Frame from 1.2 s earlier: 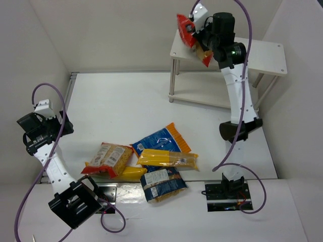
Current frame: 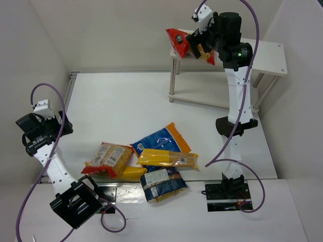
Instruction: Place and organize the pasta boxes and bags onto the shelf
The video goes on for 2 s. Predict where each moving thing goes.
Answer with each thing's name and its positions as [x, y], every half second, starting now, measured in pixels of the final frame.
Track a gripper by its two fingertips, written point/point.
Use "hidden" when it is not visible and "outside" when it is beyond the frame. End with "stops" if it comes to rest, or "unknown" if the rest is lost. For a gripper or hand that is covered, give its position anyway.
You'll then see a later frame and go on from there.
robot's right gripper: [191, 45]/[207, 31] [196, 42]/[215, 26] [204, 67]/[220, 51] [196, 124]/[207, 112] [202, 129]/[215, 122]

